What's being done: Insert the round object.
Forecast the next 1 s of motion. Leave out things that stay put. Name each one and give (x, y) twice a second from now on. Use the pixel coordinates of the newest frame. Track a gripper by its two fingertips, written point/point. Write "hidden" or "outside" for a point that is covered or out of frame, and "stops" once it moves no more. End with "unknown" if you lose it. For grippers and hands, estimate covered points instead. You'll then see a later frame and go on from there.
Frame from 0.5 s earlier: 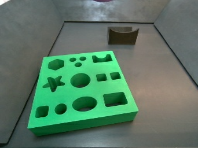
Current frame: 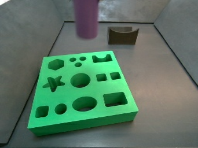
purple cylinder: (86, 16) (78, 46) (78, 62)
robot gripper: (71, 1)/(99, 2) (63, 41)/(90, 43) (64, 57)/(90, 59)

